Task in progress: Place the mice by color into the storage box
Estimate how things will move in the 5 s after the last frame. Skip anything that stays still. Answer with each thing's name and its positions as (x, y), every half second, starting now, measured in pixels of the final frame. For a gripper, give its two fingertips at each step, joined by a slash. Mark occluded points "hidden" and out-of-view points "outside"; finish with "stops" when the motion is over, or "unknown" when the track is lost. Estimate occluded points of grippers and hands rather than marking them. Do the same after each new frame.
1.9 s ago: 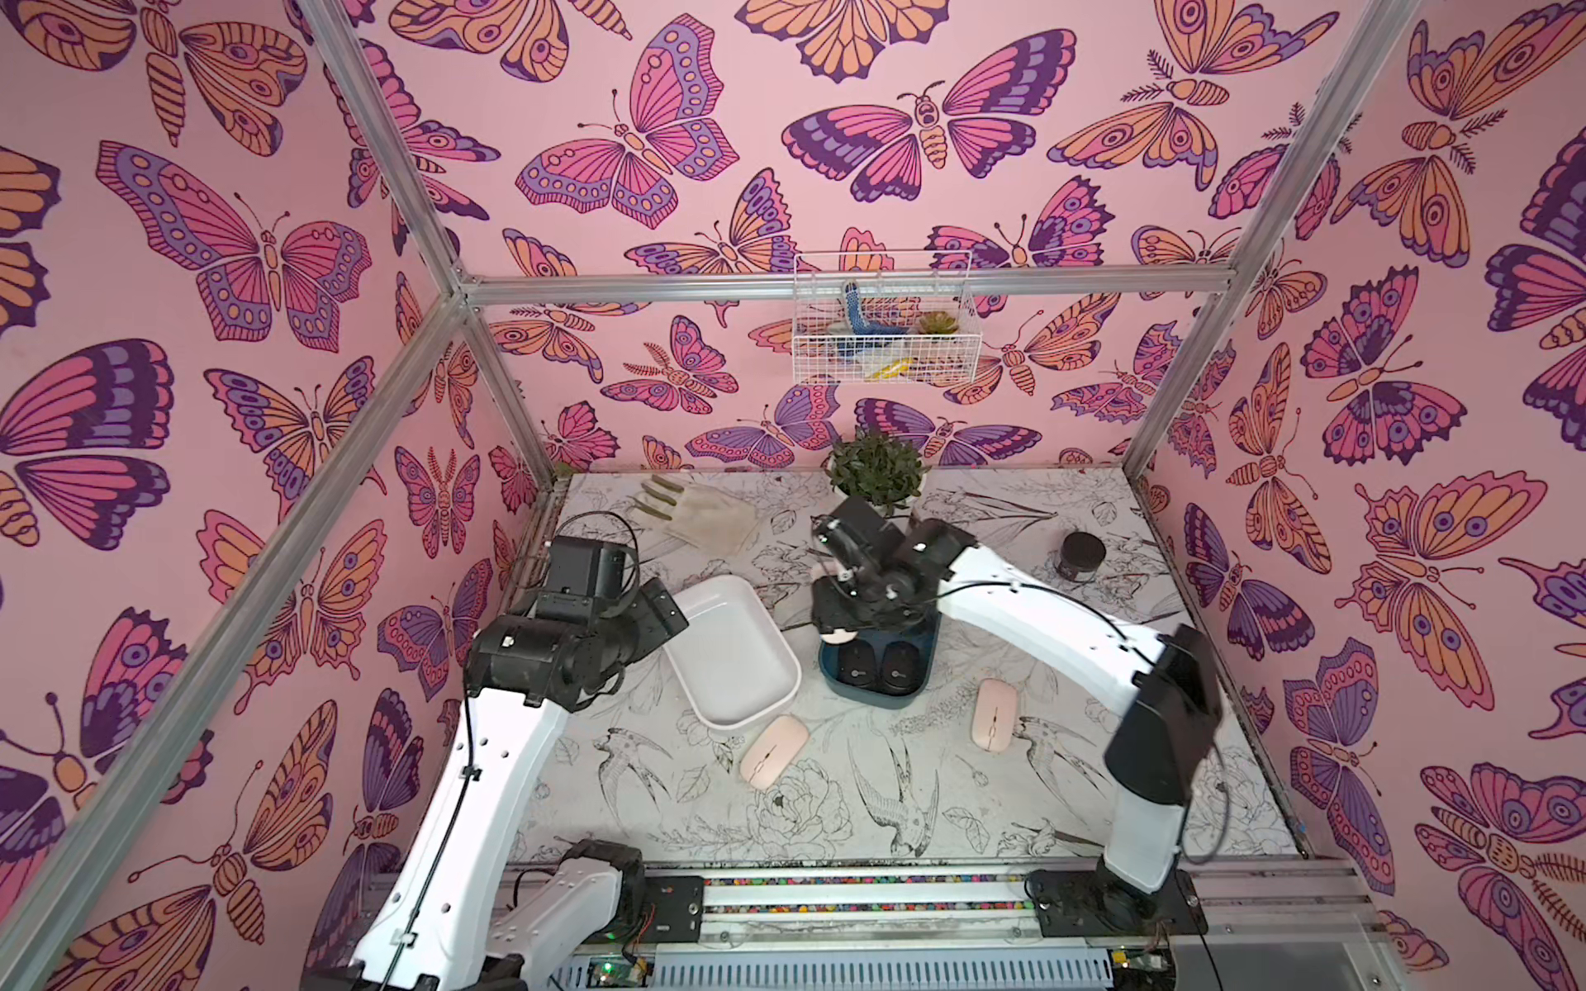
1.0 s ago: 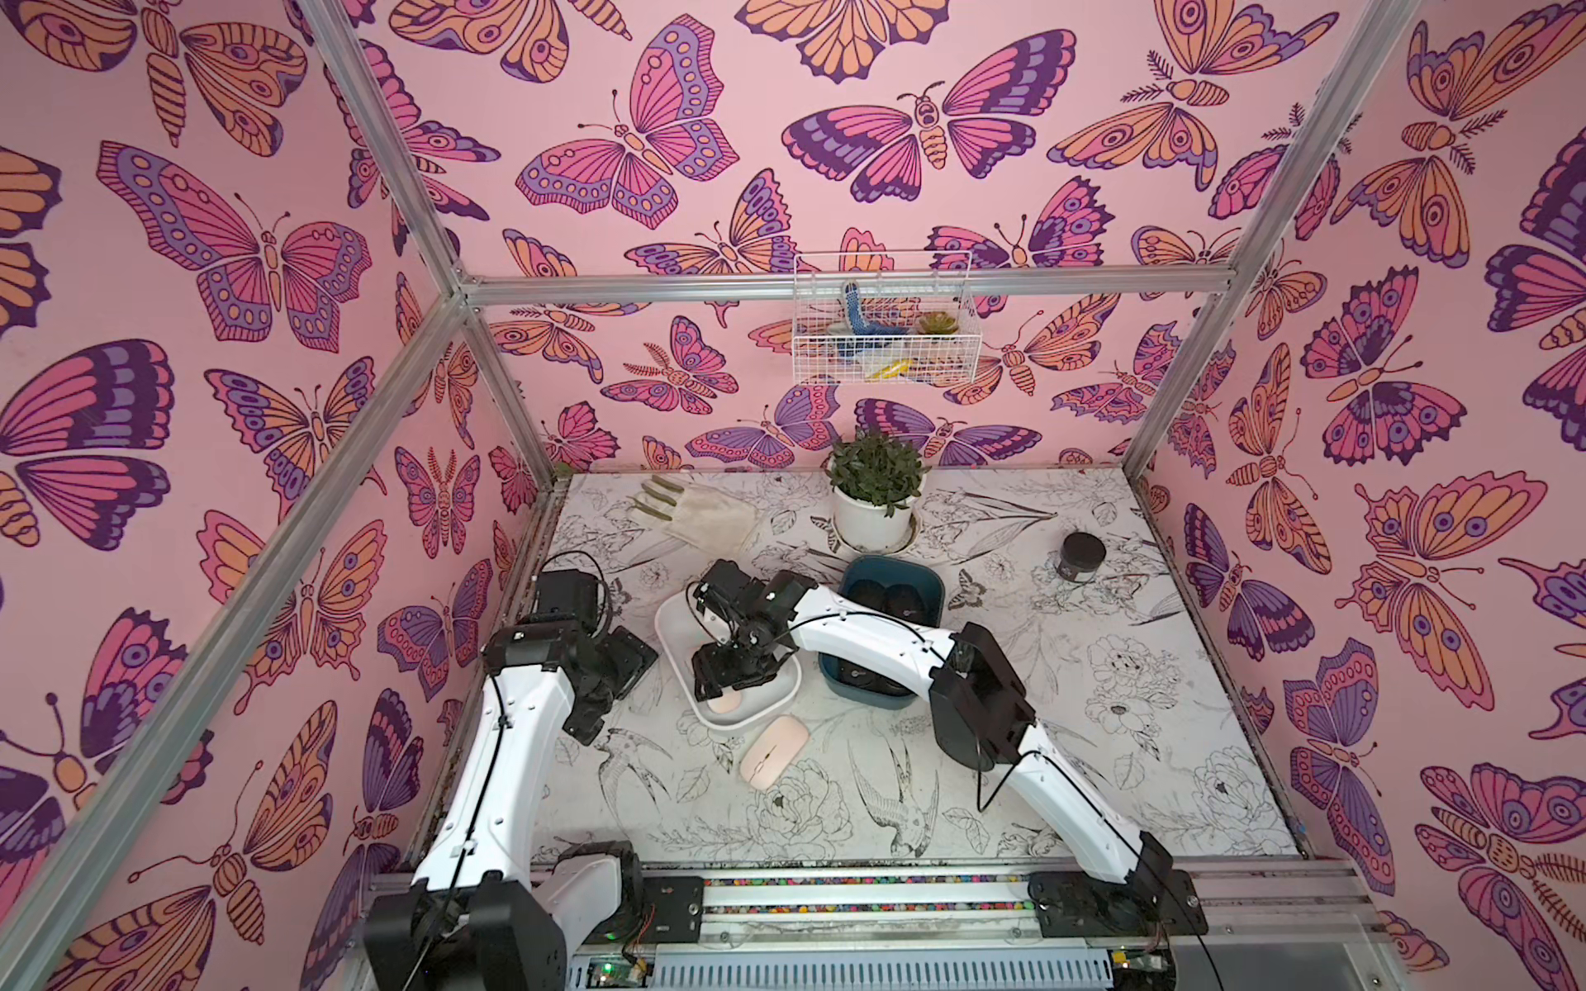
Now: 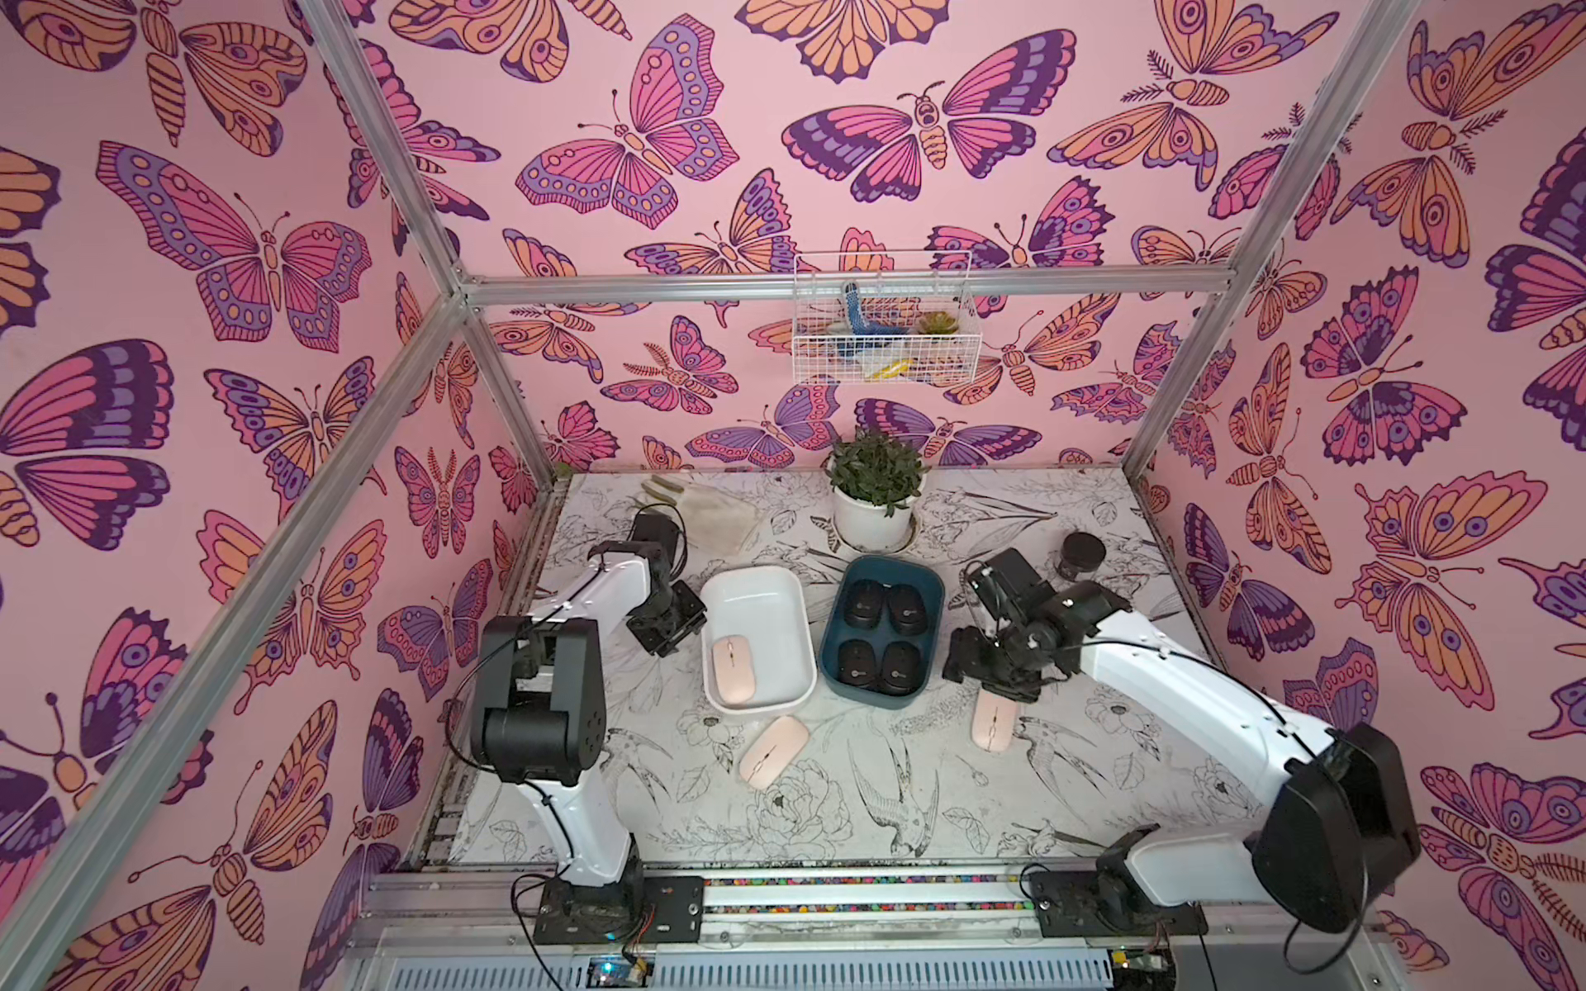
pink mouse: (994, 714) (994, 714) (994, 714) (1004, 711) hidden hidden (994, 691) (986, 704) (980, 710) (980, 707) (965, 685)
robot's left gripper: (680, 648)/(699, 632) (701, 635)/(726, 616) (684, 664)/(716, 639) (721, 659)/(770, 634) (752, 661)/(817, 651) (756, 656)/(823, 653) (765, 647)/(832, 647) (757, 653)/(827, 652) (748, 657)/(818, 654) (737, 657)/(807, 652) (712, 657)/(782, 646)
robot's right gripper: (944, 674)/(989, 688) (971, 717)/(978, 720) (968, 722)/(970, 723) (997, 726)/(998, 726) (983, 737)/(984, 738) (1039, 737)/(1041, 739) (1024, 676)/(1030, 680) (1010, 701)/(1049, 732) (952, 713)/(994, 743) (961, 706)/(996, 730) (959, 676)/(994, 694)

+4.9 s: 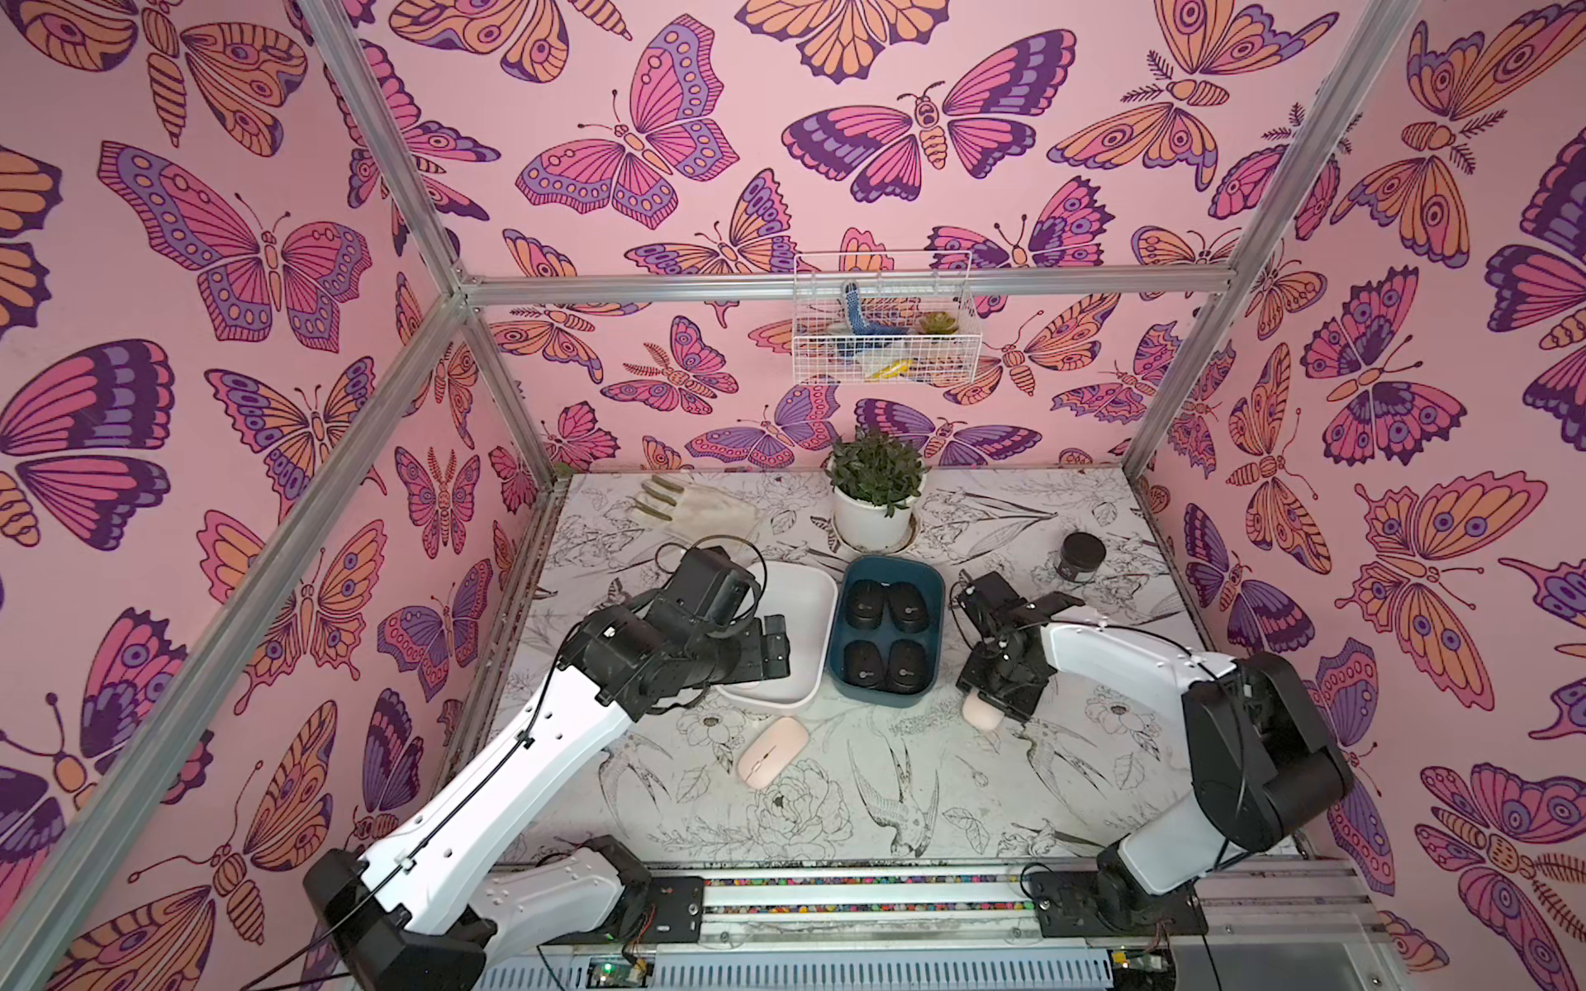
pink mouse: (989, 696) (810, 612) (795, 640) stops
robot's left gripper: (718, 657)/(788, 647) (677, 671)/(745, 650) (665, 693)/(732, 669) (668, 708)/(734, 684) (685, 728)/(749, 700) (755, 756)/(766, 751) (784, 797)/(785, 797) (745, 772)/(746, 772) (726, 744)/(727, 742) (754, 813)/(781, 764) (788, 786)/(812, 733)
robot's right gripper: (968, 693)/(1003, 712) (788, 609)/(825, 614) (769, 639)/(804, 646) (768, 654)/(804, 666) (751, 636)/(795, 653) (839, 563)/(880, 586) (905, 572)/(946, 594) (913, 575)/(954, 597) (921, 604)/(963, 624) (919, 623)/(960, 640) (916, 623)/(957, 638)

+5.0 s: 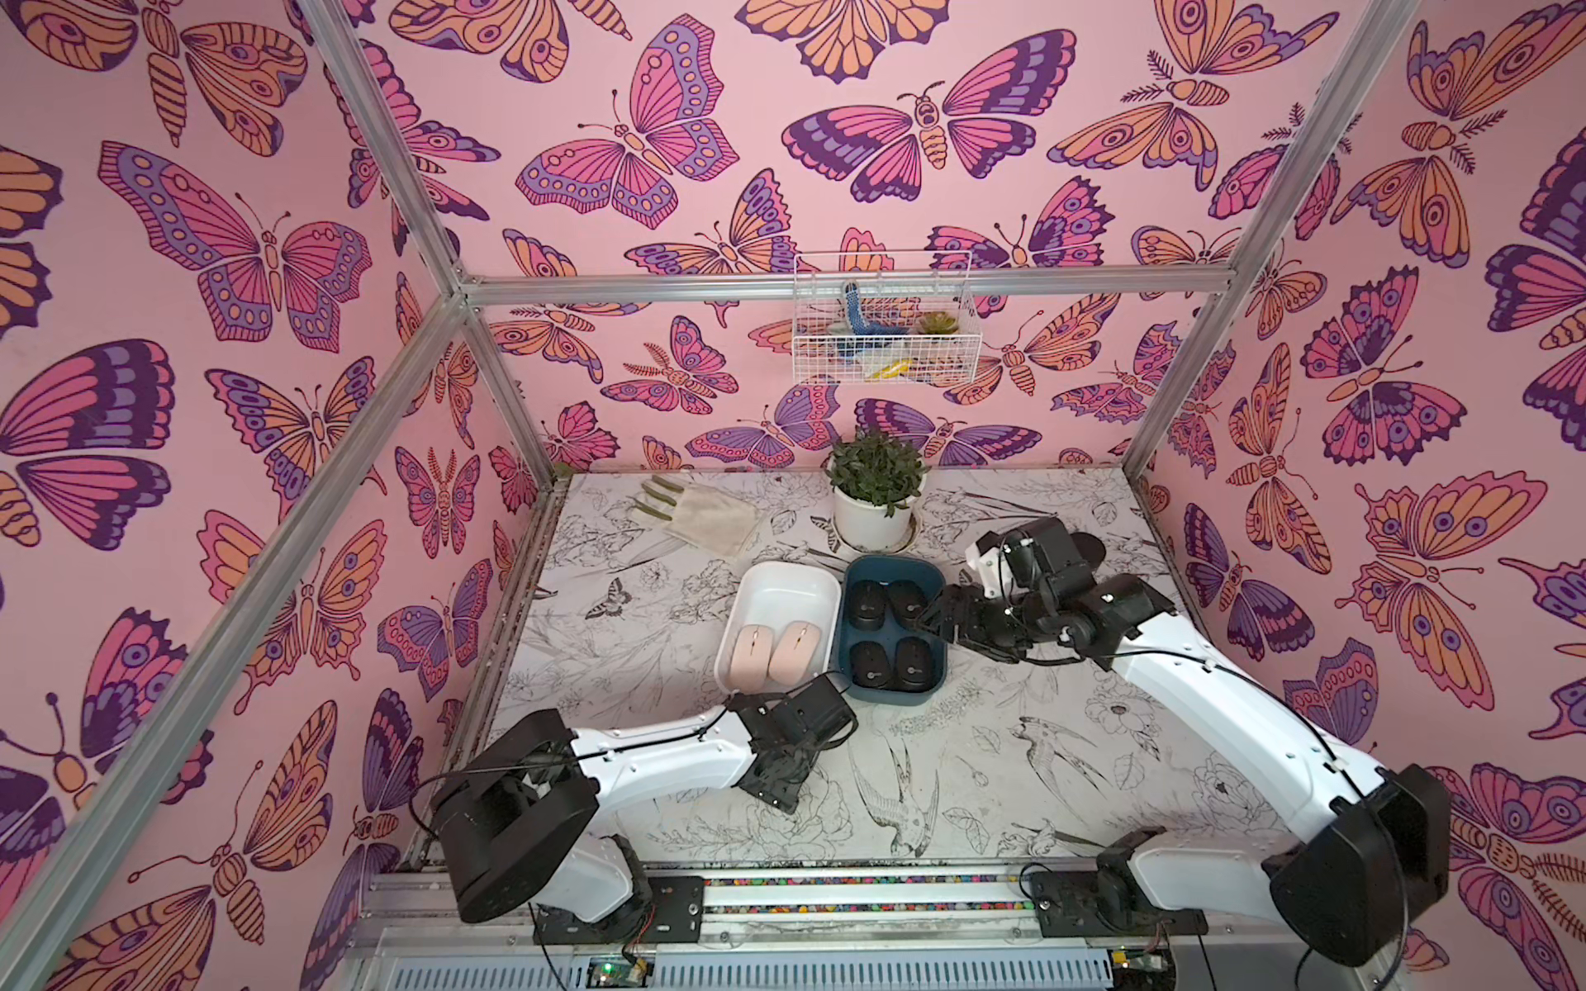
pink mouse: hidden hidden (748, 758) (732, 768) (740, 677) (765, 609) (780, 591) (779, 602) stops
robot's left gripper: (788, 786)/(811, 734) (768, 779)/(794, 728) (726, 787)/(754, 743) (705, 785)/(735, 755) (699, 696)/(739, 677) (754, 603)/(791, 607) (772, 585)/(804, 593) (769, 609)/(805, 617) (764, 589)/(813, 597) (621, 586)/(697, 572) (573, 669)/(639, 650)
robot's right gripper: (916, 623)/(956, 638) (917, 625)/(957, 637) (918, 628)/(958, 641) (920, 634)/(960, 646) (923, 641)/(964, 653) (921, 654)/(966, 664) (923, 663)/(969, 671) (922, 661)/(967, 671) (924, 655)/(968, 666) (995, 629)/(1062, 637) (1050, 626)/(1117, 638)

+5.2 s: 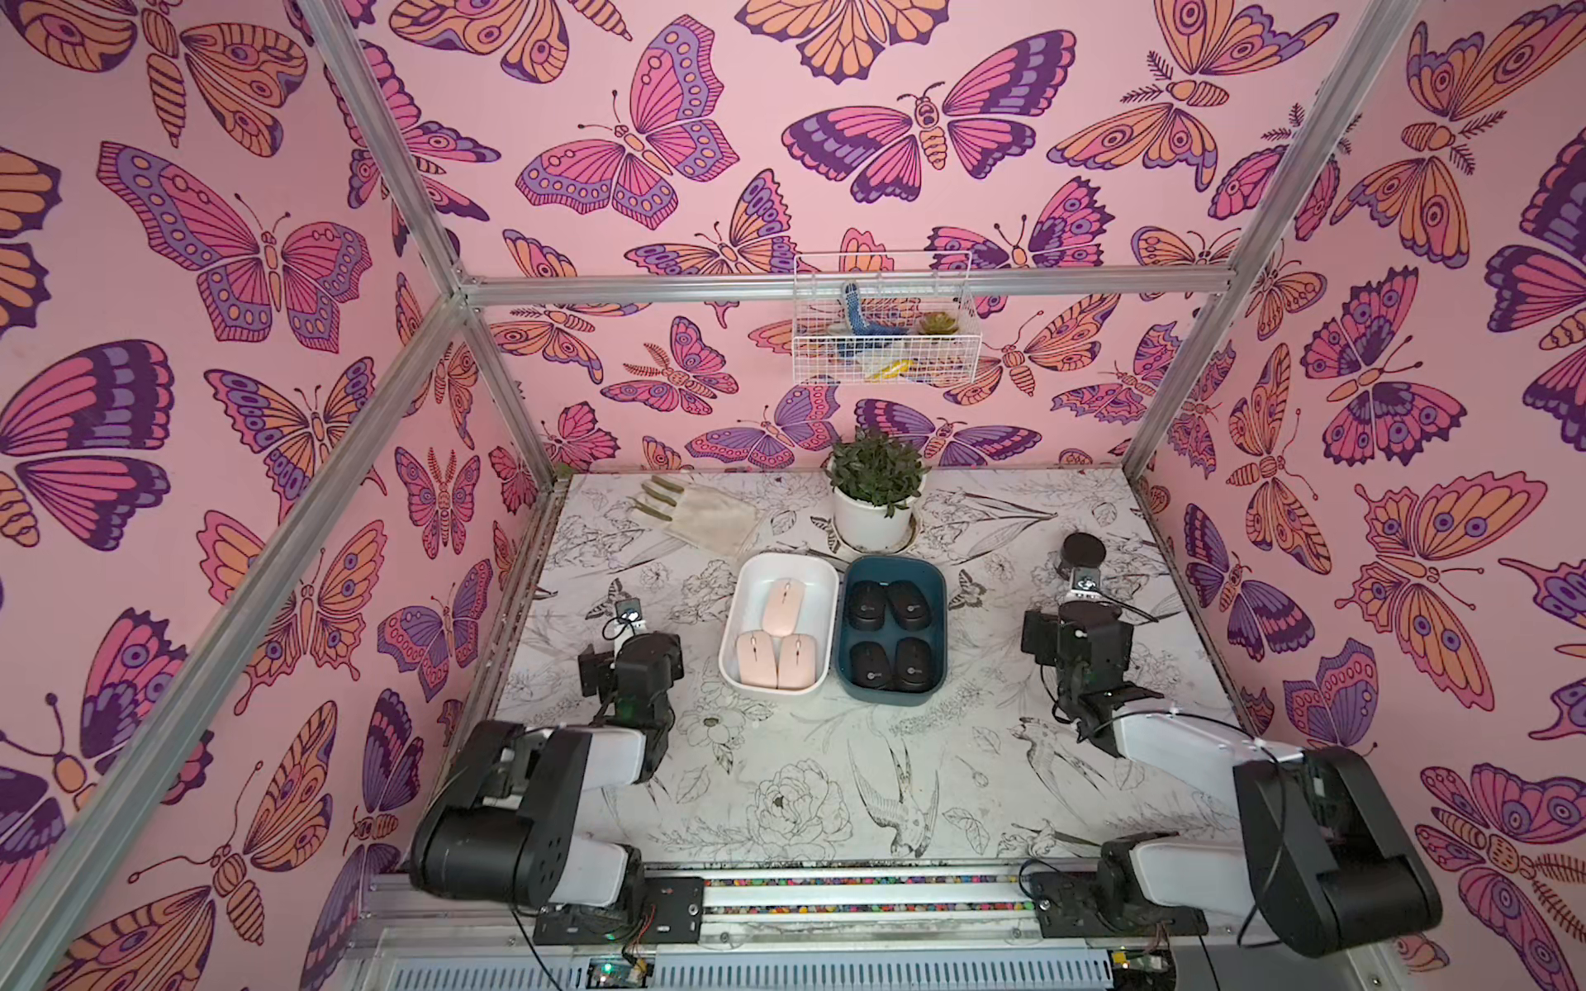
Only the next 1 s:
robot's left gripper: (594, 647)/(655, 635) (605, 623)/(665, 613) (605, 613)/(665, 604)

